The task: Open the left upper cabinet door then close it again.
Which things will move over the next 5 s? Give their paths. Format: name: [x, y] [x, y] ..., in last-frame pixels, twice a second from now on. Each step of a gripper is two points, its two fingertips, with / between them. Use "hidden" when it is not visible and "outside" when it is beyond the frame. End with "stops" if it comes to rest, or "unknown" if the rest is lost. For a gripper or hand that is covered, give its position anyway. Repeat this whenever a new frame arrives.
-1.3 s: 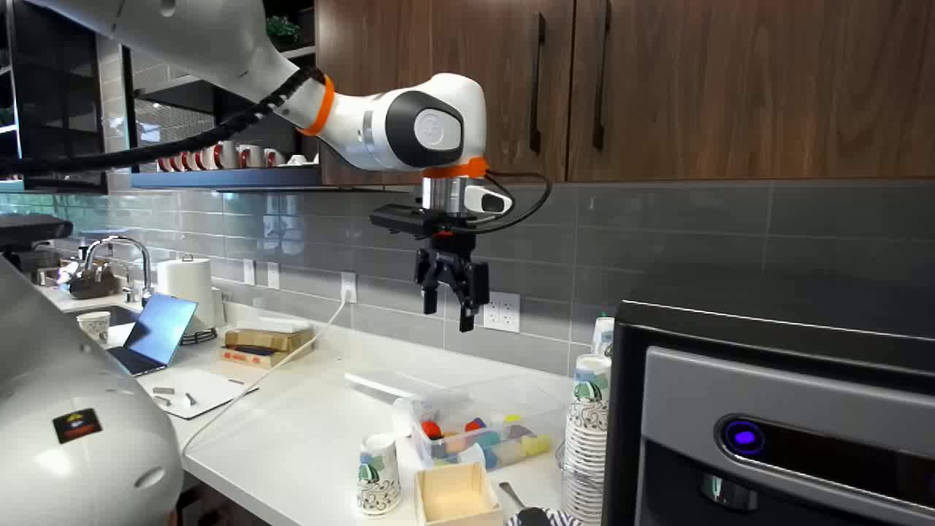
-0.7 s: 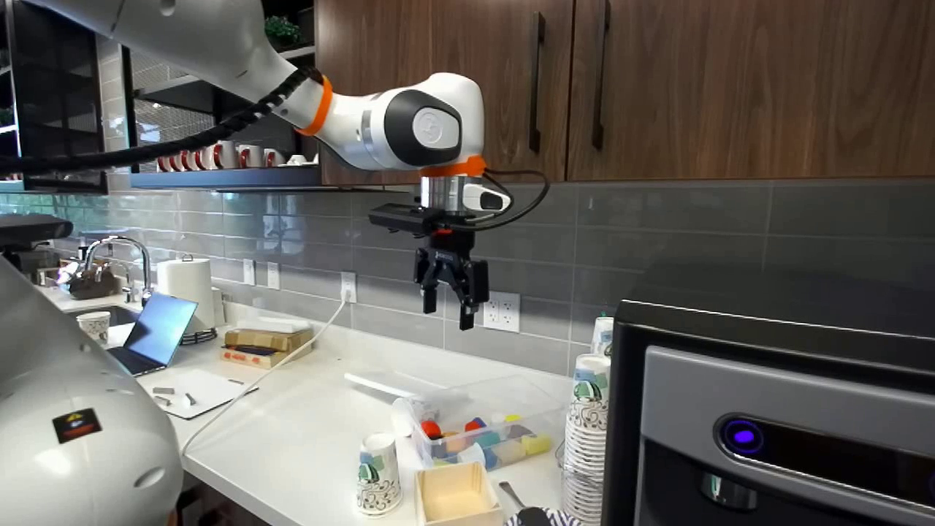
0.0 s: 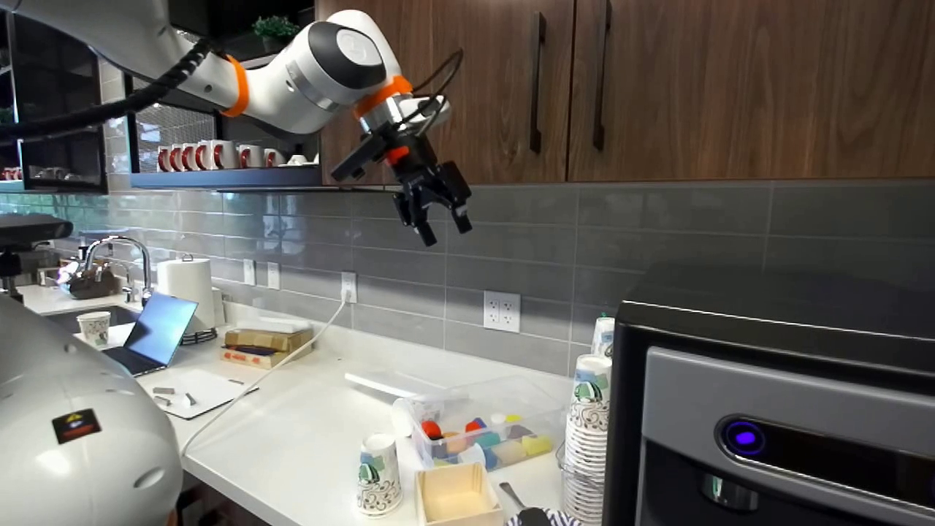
wooden cabinet door with black handle: [444, 91] [444, 91] [444, 91] [444, 91] [444, 91] [444, 91] [442, 90] [439, 90] [436, 89] [420, 88] [394, 86]
gripper: [468, 231]/[435, 244] [475, 151]/[447, 178] [496, 99]/[470, 132] [514, 60]/[490, 98] [536, 44]/[513, 83] [552, 47]/[529, 83] [566, 47]/[542, 80] [563, 46]/[541, 78] [541, 31]/[526, 67] [497, 12]/[495, 56] outside/[445, 54]

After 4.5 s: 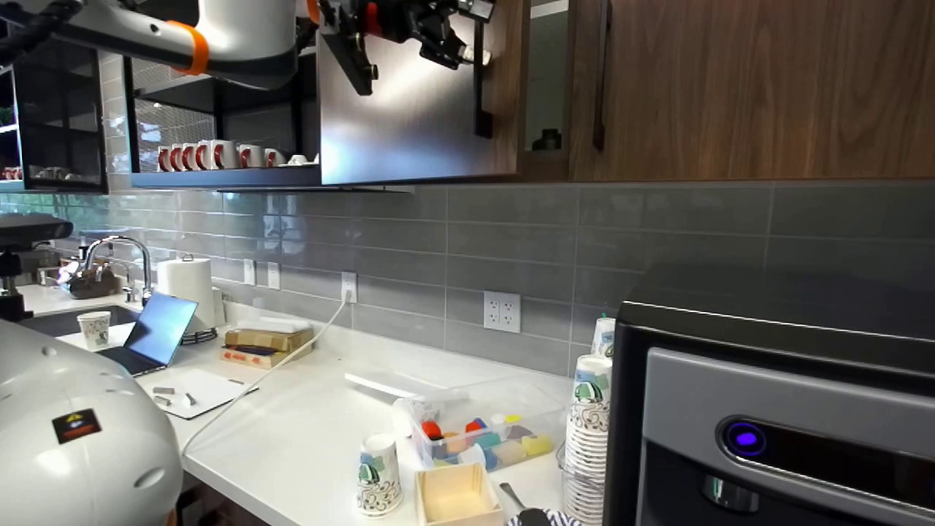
wooden cabinet door with black handle: [419, 88] [392, 86] [378, 85] [370, 85] [370, 85] [370, 85] [380, 85] [396, 86] [416, 87] [437, 90] [443, 91]
gripper: [493, 10]/[492, 56] outside/[441, 53] outside/[384, 57] outside/[331, 68] outside/[329, 67] outside/[352, 61] [376, 2]/[389, 65] [432, 11]/[429, 68] [489, 24]/[471, 72] [519, 52]/[492, 90] [523, 75]/[493, 105]

